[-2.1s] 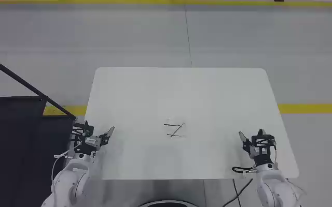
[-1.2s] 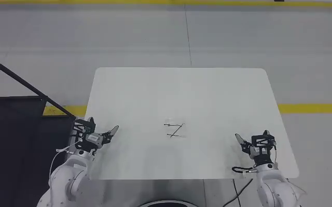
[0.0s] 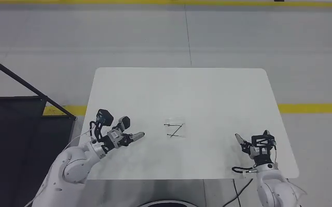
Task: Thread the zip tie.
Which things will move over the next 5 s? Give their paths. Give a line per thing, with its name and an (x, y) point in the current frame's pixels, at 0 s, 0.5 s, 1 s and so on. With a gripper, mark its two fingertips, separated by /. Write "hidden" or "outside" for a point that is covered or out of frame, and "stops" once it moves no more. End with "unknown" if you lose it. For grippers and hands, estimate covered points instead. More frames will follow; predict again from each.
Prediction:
robot's left gripper: (127, 118)/(144, 135) (144, 125)/(158, 135) (144, 127)/(159, 136) (150, 124)/(164, 120) (155, 124)/(167, 121) (160, 124)/(168, 122) (161, 123)/(167, 121) (163, 123)/(168, 121) (164, 123)/(168, 122) (165, 121)/(165, 121) (164, 118)/(164, 118)

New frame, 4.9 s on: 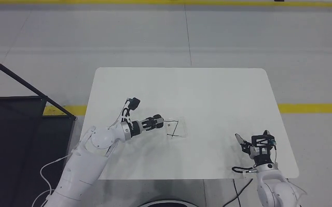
black zip tie: (169, 121) (170, 119) (175, 121) (181, 124) (182, 125) (183, 127) (186, 129) (185, 130) (182, 130) (182, 131) (180, 134)
robot's left gripper: (164, 119)/(164, 119) (164, 117)/(164, 117) (169, 119)/(169, 119) (174, 122)/(174, 122) (176, 125)/(176, 125) (176, 125)/(176, 125) (179, 126)/(179, 126) (177, 126)/(177, 126) (172, 127)/(172, 127) (172, 127)/(172, 127) (170, 130)/(170, 130)
robot's right gripper: (234, 135)/(266, 132) (234, 135)/(266, 132) (221, 139)/(251, 131) (197, 143)/(223, 128) (192, 142)/(222, 123) (191, 142)/(222, 125) (186, 141)/(204, 128) (184, 140)/(199, 127) (188, 147)/(216, 124) (185, 153)/(205, 123) (192, 150)/(196, 123)

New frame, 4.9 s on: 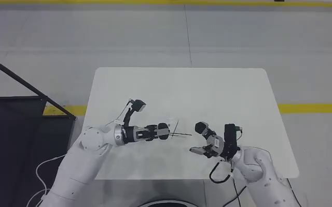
black zip tie: (179, 134) (181, 134) (181, 134) (181, 134) (182, 134) (184, 135) (184, 134) (186, 130) (185, 127) (187, 123) (189, 121)
robot's left gripper: (170, 130)/(170, 130) (171, 131)/(171, 131) (171, 131)/(171, 131) (172, 130)/(172, 130) (173, 131)/(173, 131) (174, 131)/(174, 131) (174, 129)/(174, 130) (169, 121)/(167, 125) (171, 124)/(172, 131) (174, 120)/(177, 132) (182, 119)/(185, 125)
robot's right gripper: (191, 152)/(197, 124) (190, 147)/(196, 123) (195, 136)/(190, 128) (193, 136)/(189, 132) (189, 138)/(185, 134) (187, 136)/(186, 134) (186, 135)/(186, 135) (191, 130)/(191, 130) (189, 130)/(189, 130) (192, 123)/(192, 123) (193, 123)/(193, 123)

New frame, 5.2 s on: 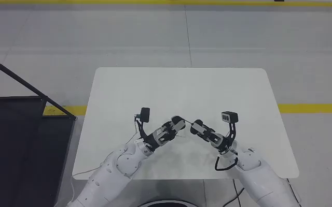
black zip tie: (189, 121) (188, 121) (187, 121) (187, 122) (187, 122) (174, 114) (159, 109) (150, 109) (143, 108) stops
robot's left gripper: (183, 118)/(185, 122) (186, 118)/(187, 120) (185, 118)/(186, 120) (186, 118)/(187, 120) (186, 119)/(186, 119) (178, 112)/(178, 112) (150, 108)/(150, 108) (149, 108)/(149, 108) (140, 105)/(140, 105) stops
robot's right gripper: (192, 124)/(192, 124) (191, 124)/(191, 124) (191, 124)/(191, 124) (191, 123)/(191, 123) (191, 123)/(191, 123) (201, 128)/(193, 120) (183, 136)/(191, 119) (171, 141)/(185, 121) (153, 152)/(175, 128) (152, 151)/(175, 128) (158, 141)/(173, 128)

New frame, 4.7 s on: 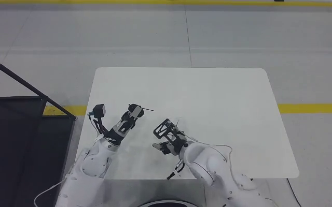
black zip tie: (142, 108) (142, 108) (142, 108) (142, 108) (144, 108) (145, 109) (156, 116) (163, 122) (166, 126) (171, 132) (175, 139)
black zip tie: hidden hidden hidden hidden hidden (175, 123) (183, 121) (190, 122) (189, 126) (188, 131) (186, 137)
robot's left gripper: (140, 105)/(140, 106) (140, 105)/(140, 106) (140, 105)/(140, 106) (140, 105)/(140, 106) (140, 105)/(140, 106) (140, 105)/(140, 105) (158, 114)/(158, 114) (164, 119)/(164, 119) (168, 121)/(168, 121) (176, 134)/(176, 135) (178, 139)/(178, 139)
robot's right gripper: (152, 148)/(174, 127) (160, 139)/(172, 129) (162, 137)/(172, 128) (164, 134)/(170, 129) (165, 131)/(169, 129) (168, 122)/(169, 122) (179, 117)/(179, 116) (187, 120)/(187, 120) (187, 121)/(187, 121) (190, 129)/(190, 129) (186, 134)/(186, 134)

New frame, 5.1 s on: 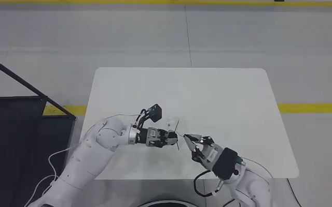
black zip tie: (186, 138) (181, 142) (180, 138) (179, 137) (179, 138) (178, 140) (177, 143) (177, 147) (178, 143) (179, 140) (179, 139)
robot's right gripper: (183, 136)/(183, 136) (178, 141)/(178, 141) (178, 137)/(178, 137) (176, 137)/(177, 136) (176, 137)/(176, 136) (177, 140)/(177, 140) (178, 151)/(178, 151) (173, 148)/(173, 148) (176, 143)/(176, 142) (176, 140)/(176, 140) (177, 138)/(177, 138)

